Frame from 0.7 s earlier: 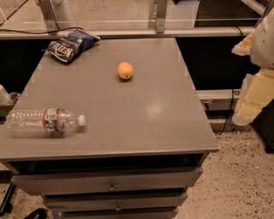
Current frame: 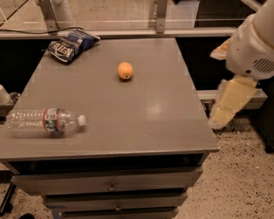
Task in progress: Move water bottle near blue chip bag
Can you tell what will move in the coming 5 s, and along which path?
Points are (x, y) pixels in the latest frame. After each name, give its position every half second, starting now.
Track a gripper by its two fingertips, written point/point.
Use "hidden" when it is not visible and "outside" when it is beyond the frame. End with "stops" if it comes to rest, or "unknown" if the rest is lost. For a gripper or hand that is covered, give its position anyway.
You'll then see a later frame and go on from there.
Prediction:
clear plastic water bottle: (45, 120) (45, 120) (45, 120) (45, 120) (45, 120) (45, 120) (44, 118) (45, 112) (49, 99) (55, 92) (73, 86)
robot gripper with yellow fingers: (214, 126)/(212, 56) (178, 131)/(180, 61) (142, 137)/(149, 67) (110, 141)/(120, 73) (84, 141)/(95, 82) (58, 142)/(71, 91) (47, 135)/(56, 101) (46, 122)/(50, 104) (51, 109)/(54, 91) (58, 101)/(60, 83) (75, 96)/(77, 79)

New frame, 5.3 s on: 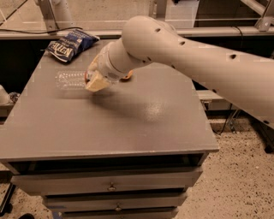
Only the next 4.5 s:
clear plastic water bottle: (86, 80) (88, 70) (89, 59) (90, 53) (90, 56) (90, 58) (89, 58) (89, 61) stops
orange fruit: (125, 71) (138, 66) (151, 61) (160, 58) hidden hidden hidden hidden hidden hidden
robot gripper with yellow fingers: (88, 89)/(89, 74) (89, 78)/(90, 63) (91, 67)/(91, 53) (92, 60)/(92, 47) (93, 61)/(92, 48) (94, 64)/(93, 50) (93, 65)/(92, 50) (95, 73)/(93, 40) (98, 76)/(97, 29) (98, 68)/(99, 20)

